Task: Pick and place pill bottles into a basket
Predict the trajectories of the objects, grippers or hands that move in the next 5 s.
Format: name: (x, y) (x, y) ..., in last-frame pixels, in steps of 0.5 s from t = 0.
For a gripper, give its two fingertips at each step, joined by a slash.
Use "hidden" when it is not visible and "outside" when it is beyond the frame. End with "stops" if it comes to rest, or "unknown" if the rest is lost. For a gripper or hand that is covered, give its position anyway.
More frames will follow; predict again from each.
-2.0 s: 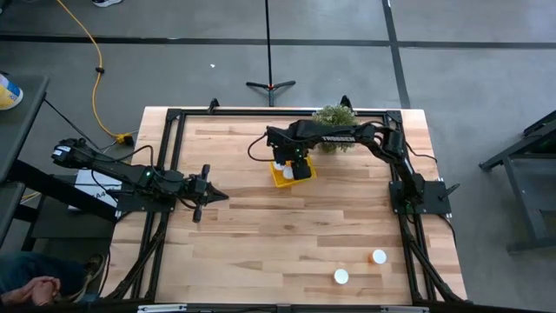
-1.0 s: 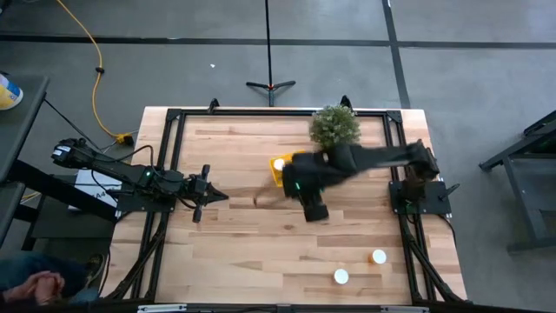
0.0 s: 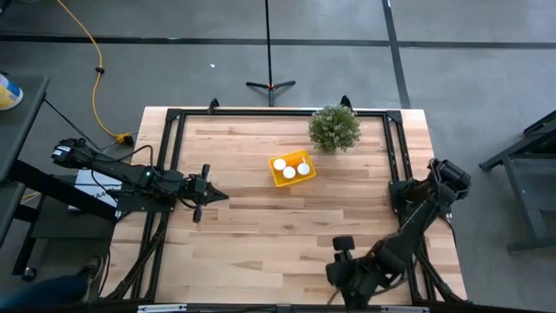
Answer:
robot's right gripper: (333, 281)/(331, 269) (344, 290)/(340, 268) (341, 287)/(338, 265) (339, 287)/(336, 266) (340, 285)/(336, 264) (339, 282)/(336, 266) (337, 278)/(334, 264) (314, 252)/(311, 239) (285, 202)/(282, 190) (279, 180)/(277, 168) (279, 178)/(277, 167)

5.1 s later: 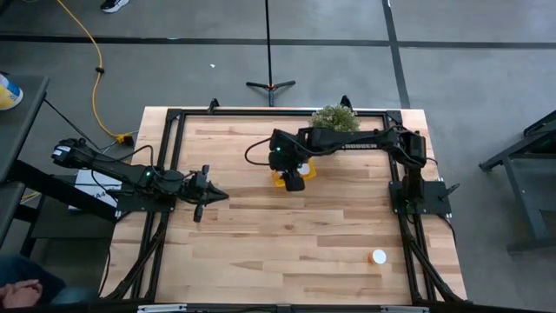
robot's right gripper: (280, 178)/(278, 167) (282, 180)/(280, 169) (284, 180)/(282, 169) (285, 181)/(283, 168) (282, 175)/(281, 162) (292, 208)/(288, 192) (310, 249)/(306, 230) (324, 285)/(322, 264) (295, 301)/(290, 281) (275, 276)/(269, 259) (270, 267)/(265, 251)

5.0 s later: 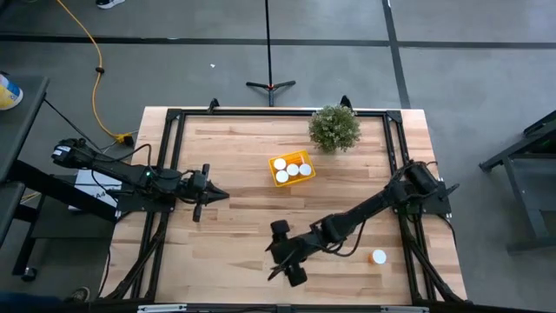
robot's right gripper: (270, 267)/(265, 251) (286, 246)/(281, 229) (288, 232)/(284, 215) (313, 233)/(313, 215) (353, 248)/(362, 234) (364, 262)/(375, 249) (370, 264)/(381, 250) (370, 264)/(380, 250) (372, 265)/(382, 251) (372, 267)/(382, 253) (368, 265)/(378, 251)

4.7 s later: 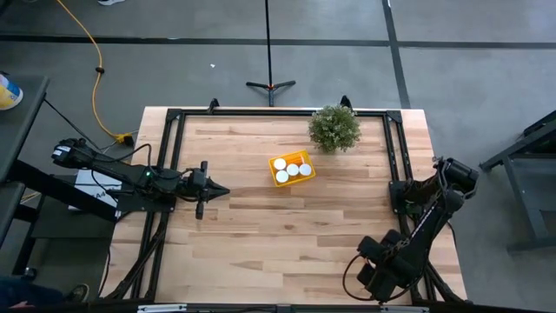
robot's right gripper: (369, 265)/(379, 251) (369, 265)/(378, 251) (369, 267)/(378, 252) (370, 265)/(377, 255) (370, 264)/(376, 254) (346, 254)/(350, 243) (312, 221)/(314, 209) (298, 186)/(299, 176) (292, 169)/(292, 160) (291, 160)/(292, 151) (291, 159)/(292, 150)

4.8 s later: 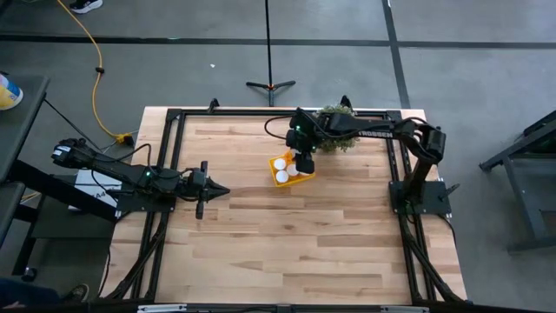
robot's right gripper: (291, 159)/(292, 150) (292, 163)/(293, 154) (294, 171)/(294, 163) (295, 174)/(295, 164) (295, 175)/(296, 163) (296, 172)/(296, 160) (287, 167)/(286, 155) (315, 168)/(315, 167) (331, 174)/(331, 173) (349, 179)/(349, 179) (349, 179)/(349, 179)

